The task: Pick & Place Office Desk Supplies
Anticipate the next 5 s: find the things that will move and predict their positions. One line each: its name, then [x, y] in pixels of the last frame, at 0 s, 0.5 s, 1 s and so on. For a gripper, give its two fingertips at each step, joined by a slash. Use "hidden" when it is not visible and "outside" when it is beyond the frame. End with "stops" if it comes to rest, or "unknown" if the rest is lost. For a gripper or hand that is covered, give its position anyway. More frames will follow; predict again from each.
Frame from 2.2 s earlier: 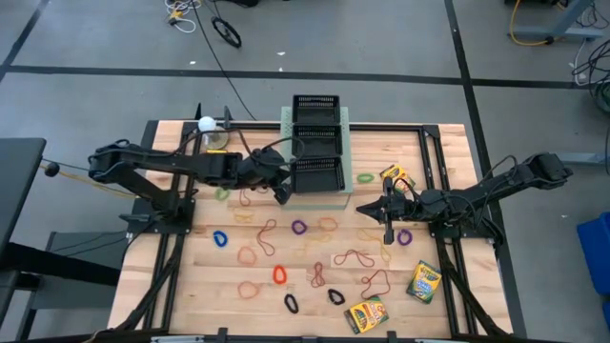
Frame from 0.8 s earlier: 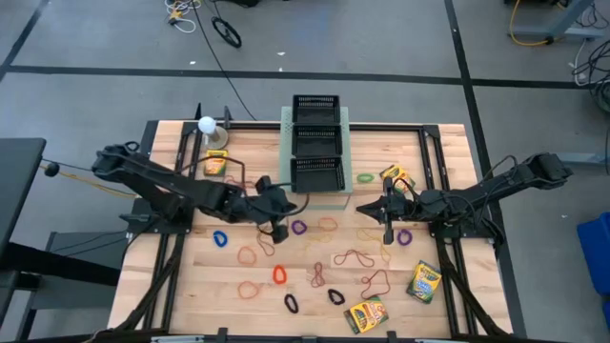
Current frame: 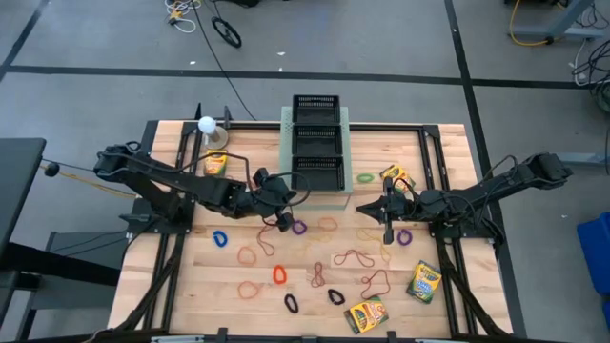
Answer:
yellow rubber band: [376, 244] [376, 244] [376, 244] [376, 244] [376, 244] [376, 244] [376, 244] [358, 201] [340, 159] [322, 116] [315, 115]
robot's left gripper: [295, 193]/[295, 193] [284, 202]/[284, 202] [272, 204]/[272, 204] [262, 194]/[262, 195] [261, 184]/[261, 185] stops
robot's right gripper: [356, 209]/[356, 209] [356, 210]/[356, 209] [356, 211]/[356, 210] [363, 215]/[363, 215] [370, 236]/[370, 235] [373, 241]/[378, 235] [374, 240]/[374, 239] [361, 241]/[361, 240] [338, 194]/[338, 194] [323, 101]/[323, 101] [313, 103]/[313, 103]

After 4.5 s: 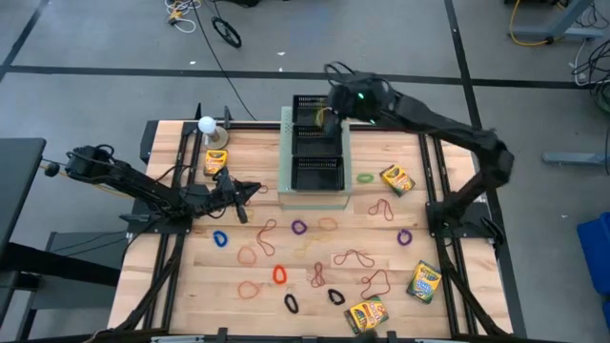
yellow rubber band: [322, 116] [315, 115] [307, 114] [310, 116] stops
robot's left gripper: [261, 184]/[261, 186] [261, 184]/[261, 186] [261, 184]/[261, 186] [261, 184]/[261, 186] [261, 184]/[261, 186] [261, 184]/[261, 186] [260, 180]/[261, 182] [262, 177]/[263, 178] [277, 171]/[277, 171] [253, 212]/[254, 216] [230, 239]/[233, 246]
robot's right gripper: [323, 101]/[323, 101] [313, 103]/[313, 103] [314, 107]/[314, 107] [319, 98]/[323, 92] [343, 118]/[344, 117] [345, 190]/[345, 189] [347, 204]/[347, 203] stops

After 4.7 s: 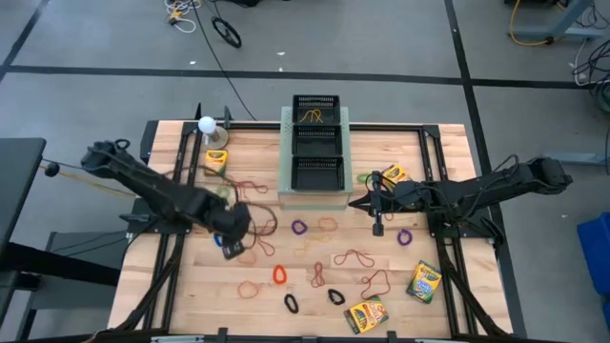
blue hair tie: [220, 238] hidden hidden hidden [275, 196] [315, 164] [323, 175] [328, 182] stops
robot's left gripper: [236, 233]/[239, 240] [224, 242]/[227, 249] [223, 243]/[225, 247] [238, 242]/[238, 243] [278, 196]/[279, 197] [316, 170]/[316, 171] [318, 172]/[320, 178] [304, 168]/[305, 176] [279, 182]/[279, 182] [260, 176]/[260, 177] [259, 176]/[259, 177]
robot's right gripper: [349, 205]/[349, 204] [349, 205]/[349, 204] [348, 205]/[348, 204] [348, 205]/[348, 204] [348, 204]/[348, 203] [348, 204]/[348, 203] [348, 204]/[348, 203] [348, 205]/[348, 204] [347, 205]/[347, 204] [361, 210]/[361, 209] [367, 238]/[368, 235]

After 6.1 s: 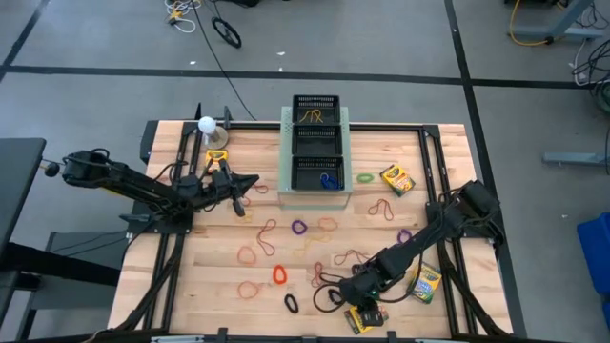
yellow crayon box: [366, 315] [364, 316] [358, 291] [357, 292] [356, 293] [334, 270] [313, 245] stops
robot's left gripper: [259, 176]/[260, 178] [259, 176]/[260, 178] [259, 176]/[260, 178] [259, 176]/[260, 178] [259, 176]/[260, 178] [259, 176]/[260, 178] [259, 176]/[260, 178] [259, 176]/[260, 178] [260, 174]/[260, 175] [265, 177]/[265, 178] [291, 213]/[292, 215]
robot's right gripper: [360, 315]/[359, 304] [358, 305]/[358, 304] [355, 266]/[356, 266] [352, 280]/[354, 270] [349, 284]/[349, 282] [339, 259]/[339, 259] [331, 241]/[331, 241] [327, 247]/[330, 241] [333, 243]/[333, 242] [350, 219]/[350, 218] [366, 184]/[366, 184]

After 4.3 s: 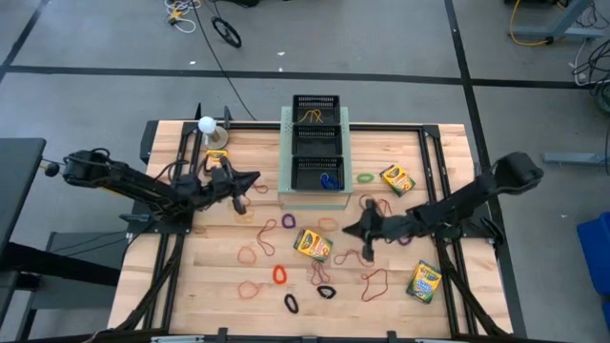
yellow crayon box: [313, 245] [313, 245] [313, 245] [315, 246] [314, 248] [308, 242] [301, 233] [290, 227] [286, 230] [284, 234] [284, 235]
robot's left gripper: [260, 172]/[261, 174] [282, 188]/[282, 189] [296, 229]/[300, 235] [302, 236]/[307, 242] [304, 241]/[304, 241] [303, 231]/[303, 231] [294, 224]/[294, 224] [285, 217]/[285, 217] [284, 228]/[284, 228] [287, 235]/[287, 236] [289, 238]/[290, 247]
robot's right gripper: [342, 230]/[342, 230] [361, 196]/[361, 195] [366, 183]/[367, 183] stops

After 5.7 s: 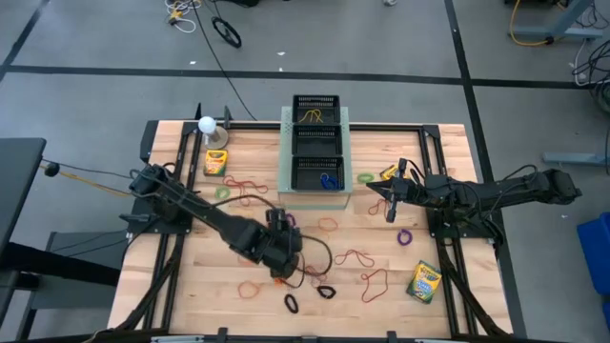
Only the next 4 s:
robot's left gripper: [291, 230]/[293, 245] [286, 221]/[286, 238] [282, 229]/[283, 240] [287, 237]/[289, 243] [274, 235]/[279, 239] [274, 234]/[281, 238] [271, 239]/[281, 246] [273, 228]/[287, 238] [274, 233]/[282, 238]

